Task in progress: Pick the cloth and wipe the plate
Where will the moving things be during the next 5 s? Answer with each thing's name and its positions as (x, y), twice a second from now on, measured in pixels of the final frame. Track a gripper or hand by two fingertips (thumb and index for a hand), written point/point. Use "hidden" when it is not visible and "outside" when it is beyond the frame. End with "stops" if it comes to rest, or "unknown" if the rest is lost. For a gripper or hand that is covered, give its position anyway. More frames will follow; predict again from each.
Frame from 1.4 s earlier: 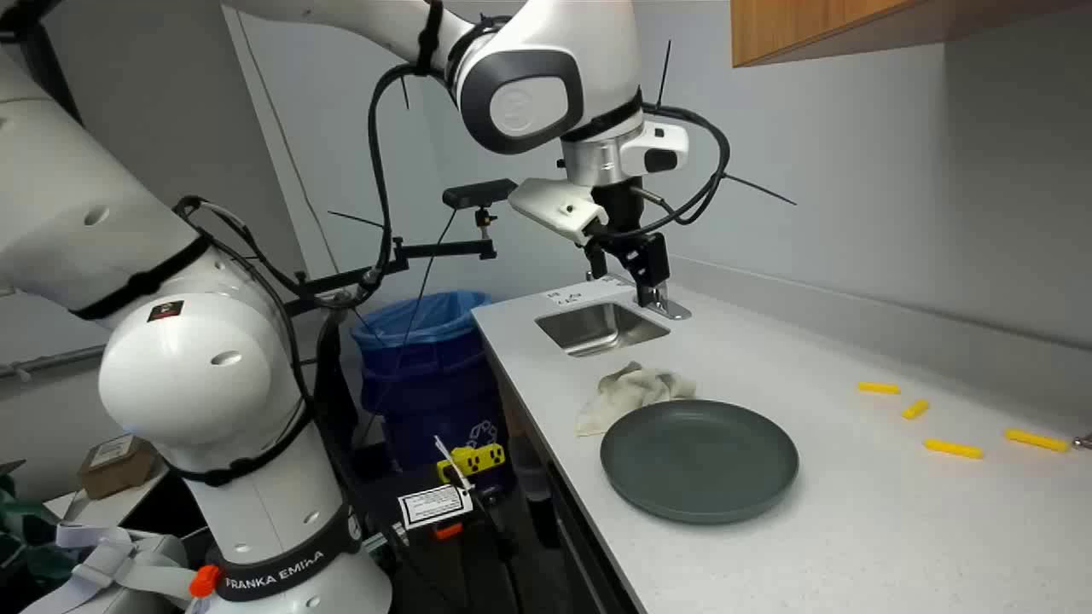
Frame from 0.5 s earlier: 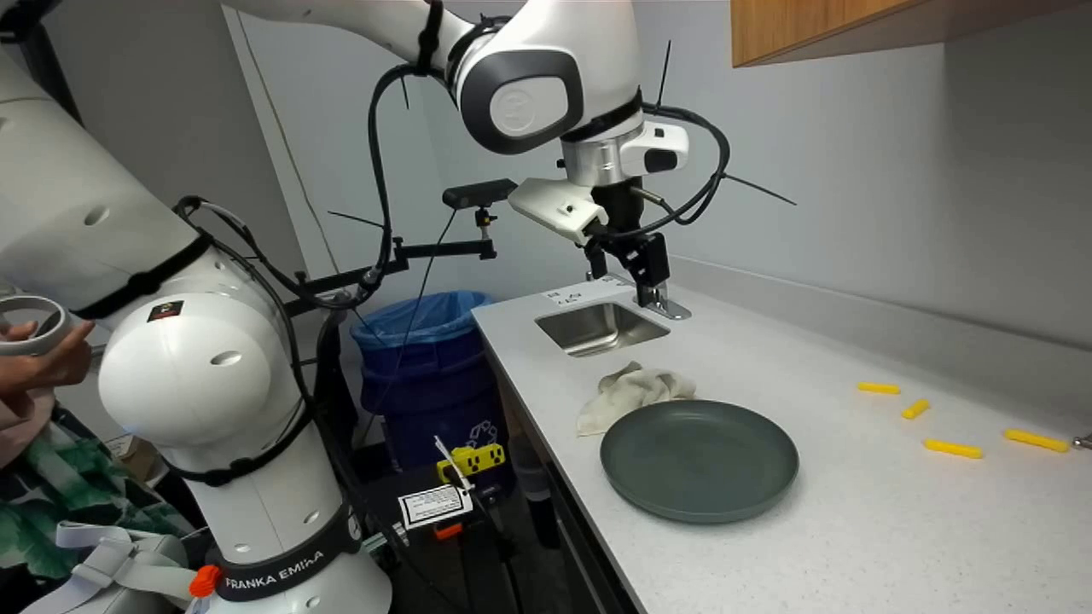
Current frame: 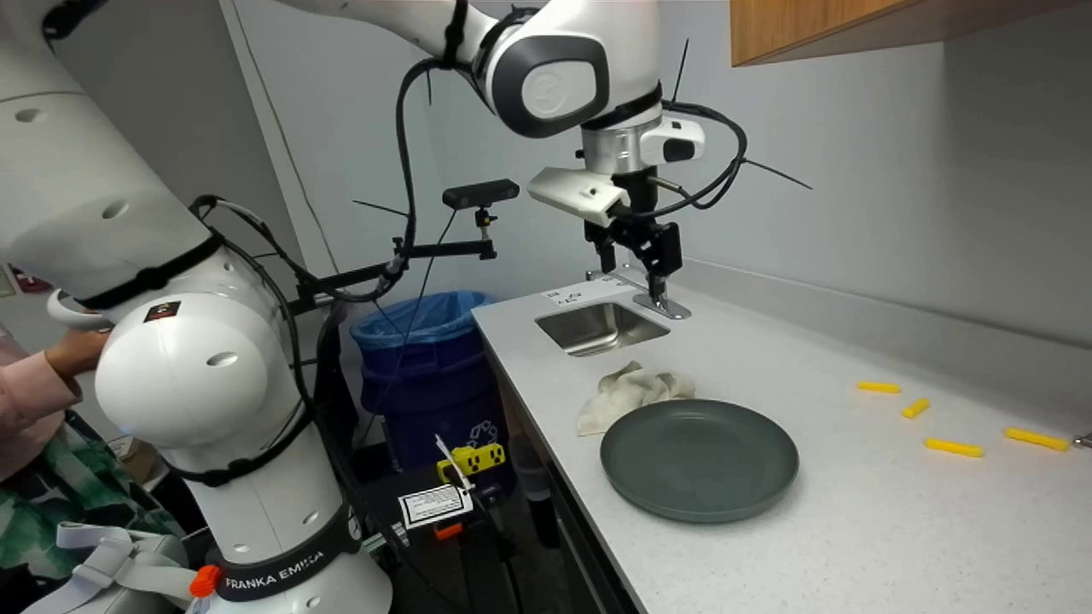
white cloth: (633, 397) (633, 397) (633, 397) (633, 397) (633, 397) (633, 397) (633, 397) (631, 399) (631, 396) (635, 388) (650, 378)
operator's hand: (92, 326)/(123, 329) outside outside outside outside outside (111, 356)/(142, 364) outside (75, 324)/(118, 317) (24, 306)/(57, 311) (5, 305)/(27, 312)
gripper: (656, 296)/(611, 274) (691, 292)/(646, 274) (693, 293)/(648, 275) (662, 323)/(619, 305) (663, 372)/(619, 357) (659, 392)/(615, 381) (660, 392)/(616, 381) (649, 398)/(627, 391) (636, 393)/(633, 391) (643, 378)/(640, 377) (656, 360)/(653, 359)

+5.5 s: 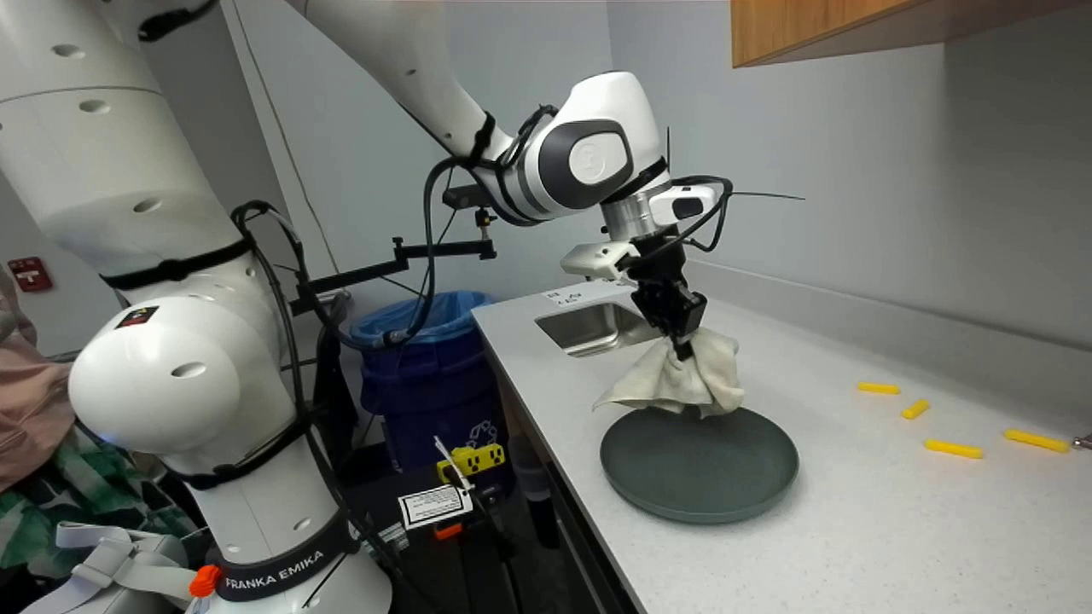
white cloth: (681, 377) (664, 408) (644, 435) (642, 438) (643, 441) (643, 448) (646, 450) (656, 434) (682, 429) (699, 449) (673, 440)
operator's hand: outside (22, 351)/(63, 354) (45, 344)/(87, 346) (45, 381)/(84, 391) (41, 394)/(82, 398) (70, 412)/(112, 419) (94, 420)/(136, 430) (95, 397)/(132, 407) (85, 388)/(120, 397) (64, 385)/(103, 389) (79, 379)/(116, 385)
gripper: (685, 356)/(682, 355) (667, 386)/(665, 384) (656, 398)/(636, 383) (662, 402)/(629, 380) (673, 424)/(639, 400) (686, 439)/(650, 414) (690, 460)/(657, 435) (691, 439)/(677, 430) (705, 419)/(701, 417) (741, 443)/(737, 442) (691, 445)/(687, 443)

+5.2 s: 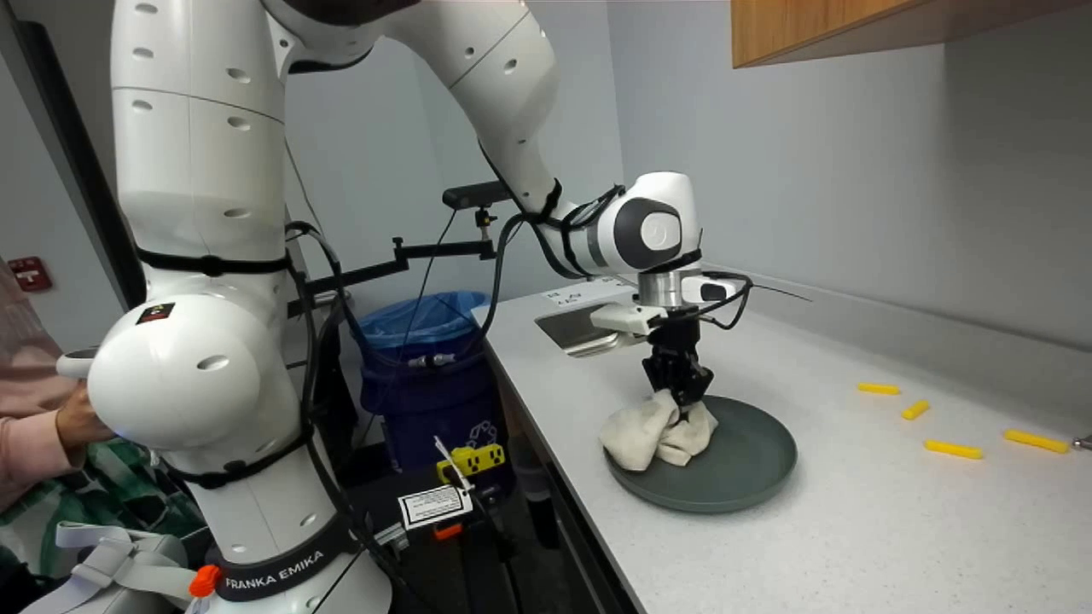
white cloth: (659, 430) (689, 425) (705, 455) (689, 435) (683, 420) (720, 438) (693, 450) (699, 435) (702, 425) (694, 449) (666, 426)
operator's hand: (92, 379)/(126, 387) (71, 385)/(108, 391) (55, 379)/(96, 379) (71, 382)/(110, 387) (83, 385)/(121, 393) (68, 383)/(108, 387) (75, 382)/(114, 388) (84, 385)/(121, 392) (90, 386)/(126, 394) (76, 381)/(115, 386) outside
gripper: (682, 427)/(679, 425) (717, 413)/(713, 411) (734, 447)/(730, 447) (690, 434)/(686, 433) (707, 408)/(703, 407) (757, 425)/(752, 424) (711, 443)/(707, 442) (685, 404)/(681, 403) (738, 412)/(733, 411) (735, 448)/(731, 448) (682, 420)/(678, 419)

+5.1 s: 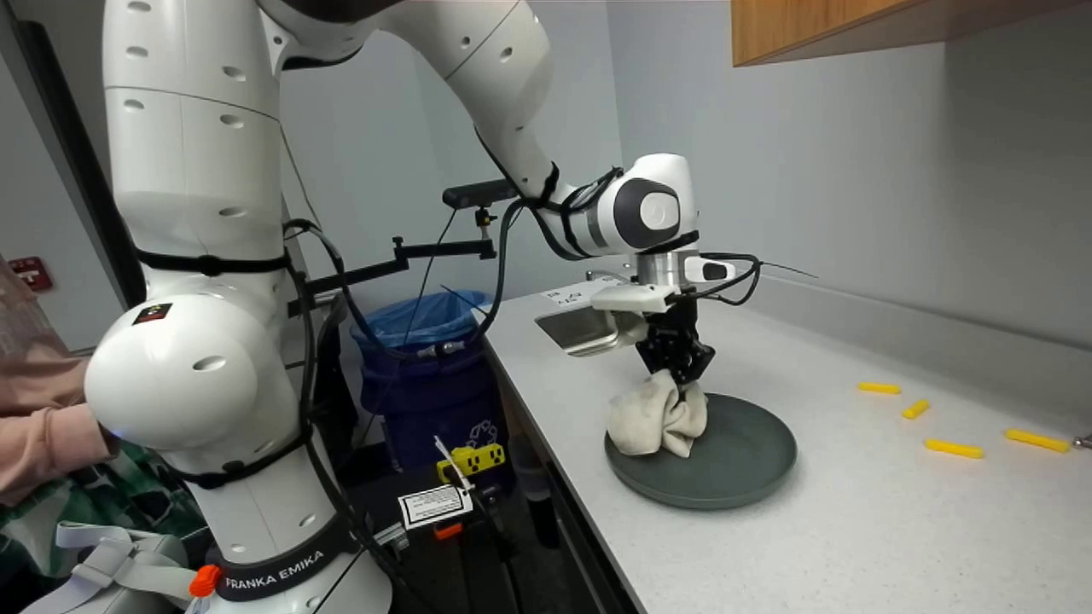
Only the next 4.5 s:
white cloth: (657, 416) (663, 427) (669, 437) (674, 436) (672, 389) (667, 361) (657, 368) (647, 375) stops
operator's hand: outside outside outside (106, 377)/(140, 386) (118, 335)/(148, 340) (120, 306)/(149, 306) (100, 301)/(136, 299) (80, 297)/(124, 292) (34, 279)/(74, 267) (2, 257)/(13, 247)
gripper: (680, 406)/(676, 405) (739, 392)/(734, 391) (758, 438)/(754, 438) (696, 433)/(691, 432) (691, 386)/(687, 385) (676, 317)/(672, 317) (657, 303)/(645, 303) (671, 320)/(634, 318) (666, 337)/(620, 332) (643, 333)/(598, 329)

